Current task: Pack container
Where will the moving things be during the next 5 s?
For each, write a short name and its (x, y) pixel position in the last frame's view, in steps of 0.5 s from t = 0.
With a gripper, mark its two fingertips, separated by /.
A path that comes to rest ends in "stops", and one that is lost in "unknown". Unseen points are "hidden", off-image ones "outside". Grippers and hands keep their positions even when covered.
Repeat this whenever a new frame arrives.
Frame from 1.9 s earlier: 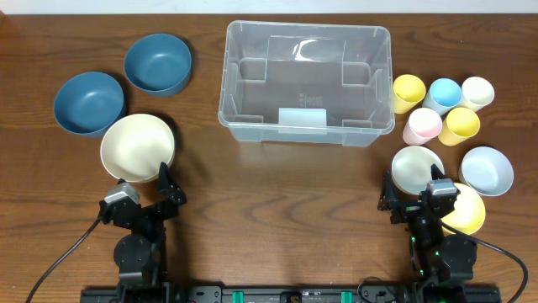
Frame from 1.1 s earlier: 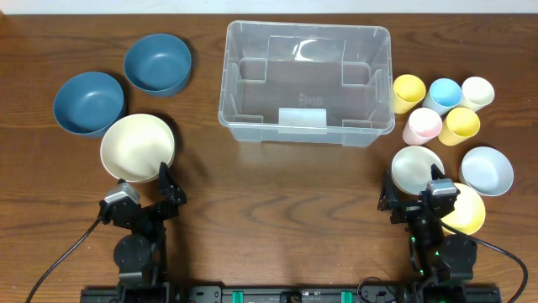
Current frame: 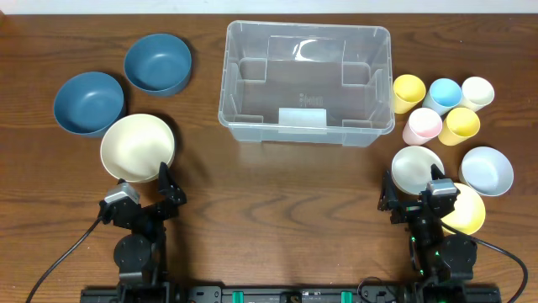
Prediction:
small white bowl: (417, 170) (417, 170) (417, 170) (417, 170) (417, 170) (417, 170) (417, 170) (417, 170) (417, 170) (412, 173) (404, 179)
small yellow bowl: (458, 209) (458, 209) (458, 209) (458, 209) (458, 209) (458, 209) (458, 209) (458, 209) (458, 209) (475, 220) (485, 228)
robot's right gripper: (386, 170)/(431, 167) (386, 170)/(431, 167) (386, 170)/(431, 167) (390, 169)/(435, 167) (388, 172)/(433, 171) (406, 160)/(455, 166) (390, 169)/(432, 184) (405, 186)/(440, 214) (412, 172)/(442, 200) (401, 187)/(422, 212) (409, 196)/(412, 199)

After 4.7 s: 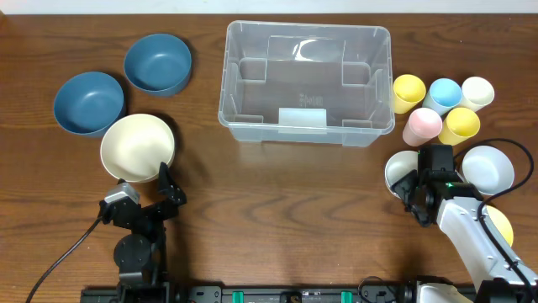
small white bowl: (409, 174) (400, 182) (383, 189) (351, 183) (345, 119) (330, 67) (342, 72) (355, 75) stops
robot's right gripper: (403, 188)/(419, 208) (410, 197)/(410, 197) (403, 204)/(403, 204) (365, 199)/(365, 199) (374, 94)/(374, 94) (349, 72)/(349, 72) (371, 75)/(371, 75) (355, 72)/(381, 74) (330, 58)/(378, 57) (431, 140)/(477, 167) (441, 195)/(463, 223)

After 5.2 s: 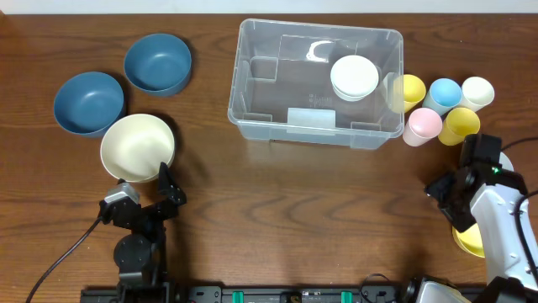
small yellow bowl: (482, 231) (482, 231) (482, 231) (474, 236) (458, 226) (455, 123) (401, 58) (370, 57) (356, 72) stops
robot's right gripper: (436, 194)/(457, 218) (435, 196)/(464, 217) (448, 205)/(472, 223) (452, 216)/(456, 220) (438, 210)/(438, 210) (438, 114)/(438, 114) (367, 42)/(367, 42) (342, 61)/(342, 61) (317, 75)/(347, 73) (328, 59)/(376, 60) (505, 128)/outside

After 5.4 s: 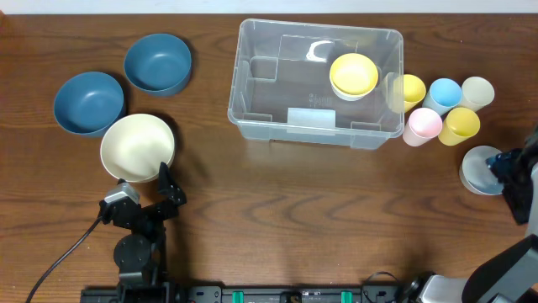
small gray bowl: (487, 171) (485, 172) (483, 173) (447, 169) (411, 164) (379, 102) (355, 69) (352, 65) (354, 67) (354, 72) (354, 72)
robot's right gripper: (501, 177)/(522, 218) (489, 177)/(502, 204) (485, 198)/(487, 201) (468, 204)/(468, 204) (437, 182)/(437, 182) (404, 98)/(404, 98) (376, 70)/(376, 70) (377, 60)/(377, 60) (369, 69)/(385, 72) (346, 69)/(365, 70) (358, 93)/(381, 97)

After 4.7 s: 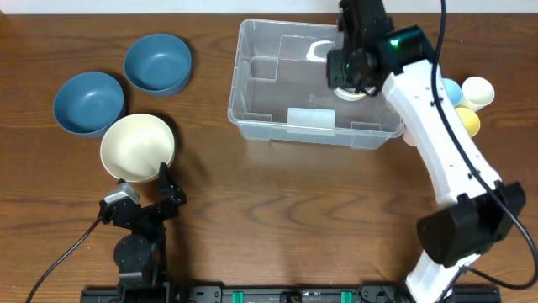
yellow cup: (459, 126) (459, 126) (459, 126) (459, 126) (458, 132) (447, 131) (383, 81) (345, 97) (331, 106) stops
robot's right gripper: (334, 78)/(353, 77) (403, 92)/(429, 100) (484, 126)/(506, 144) (471, 132)/(488, 149) (472, 144)/(472, 144) (488, 133)/(488, 133) (404, 69)/(404, 69) (356, 102)/(356, 102) (337, 107)/(355, 110) (344, 78)/(372, 82) (436, 110)/(466, 124)

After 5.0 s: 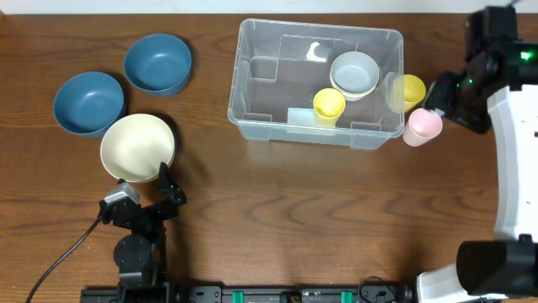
pink cup: (422, 126) (422, 126) (419, 132) (441, 128) (400, 78) (356, 92) (330, 102) stops
light blue cup: (442, 98) (442, 98) (442, 98) (442, 98) (442, 98) (442, 98) (442, 98) hidden (442, 98) (440, 101) (440, 109)
robot's right gripper: (436, 110)/(466, 124) (433, 127)/(454, 141) (432, 143)/(432, 143) (462, 131)/(462, 131) (397, 77)/(397, 77) (355, 97)/(355, 97) (326, 105)/(360, 107) (388, 60)/(430, 73) (450, 86)/(480, 109) (439, 101)/(461, 119) (448, 122)/(449, 123)

